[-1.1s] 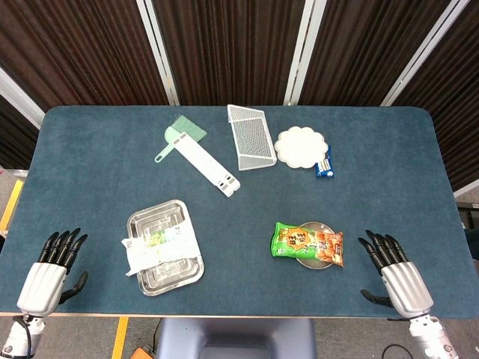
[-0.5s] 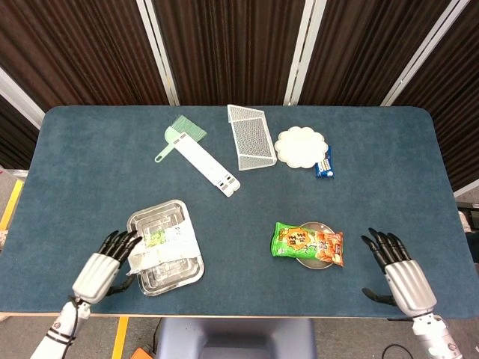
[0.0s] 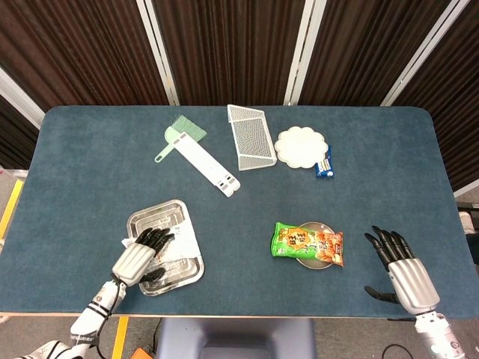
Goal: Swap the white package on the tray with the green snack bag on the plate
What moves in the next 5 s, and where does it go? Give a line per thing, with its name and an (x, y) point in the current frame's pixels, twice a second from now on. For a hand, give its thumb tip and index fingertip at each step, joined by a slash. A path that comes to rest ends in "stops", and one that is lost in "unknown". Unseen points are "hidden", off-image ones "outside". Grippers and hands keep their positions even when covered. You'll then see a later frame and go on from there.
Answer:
white package: (161, 248) (170, 238) (202, 210) (243, 202) (245, 206) stops
green and orange snack bag: (307, 244) (307, 244) (307, 244) (307, 244) (307, 244) (306, 244) (305, 244) (305, 239) (269, 253) (250, 260) (251, 260)
left hand: (164, 270)/(174, 236) (166, 250)/(172, 223) (196, 222)/(205, 197) (240, 213)/(250, 187) (224, 229)/(235, 195) (161, 250)/(167, 213) (102, 266)/(99, 226) (99, 266)/(95, 227) (91, 263)/(85, 224) (84, 259)/(78, 220) (84, 258)/(77, 219)
right hand: (365, 288)/(365, 235) (364, 289)/(363, 235) (365, 285)/(365, 232) (373, 274)/(378, 220) (361, 273)/(363, 220) (329, 270)/(325, 226) (310, 257)/(305, 233) (313, 253)/(310, 228) (276, 268)/(266, 234) (264, 263)/(251, 217) (263, 239)/(254, 190)

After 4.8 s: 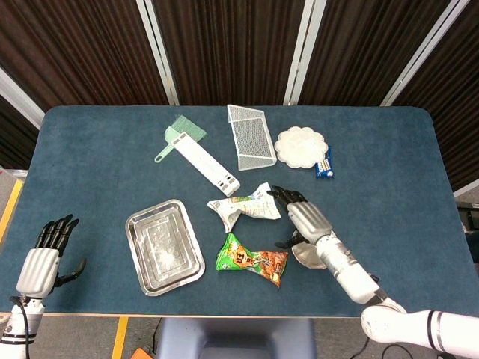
white package: (245, 206) (245, 206) (259, 211) (296, 226) (305, 239) stops
green and orange snack bag: (251, 260) (251, 260) (251, 260) (251, 260) (251, 260) (251, 260) (251, 260) (251, 261) (230, 252) (189, 245) (163, 242)
left hand: (85, 259)/(79, 220) (81, 258)/(74, 218) (83, 259)/(77, 220) (90, 263)/(85, 224) (105, 271)/(107, 232) (155, 283)/(172, 246) (228, 282)/(249, 248) (239, 274)/(257, 242) (223, 262)/(231, 239) (183, 253)/(188, 231) (144, 256)/(147, 217)
right hand: (275, 245)/(268, 192) (245, 231)/(234, 186) (264, 227)/(259, 194) (305, 237)/(303, 209) (310, 251)/(300, 206) (356, 260)/(363, 206) (367, 268)/(373, 214) (370, 266)/(376, 211) (366, 270)/(370, 215) (362, 274)/(364, 218) (359, 276)/(361, 221)

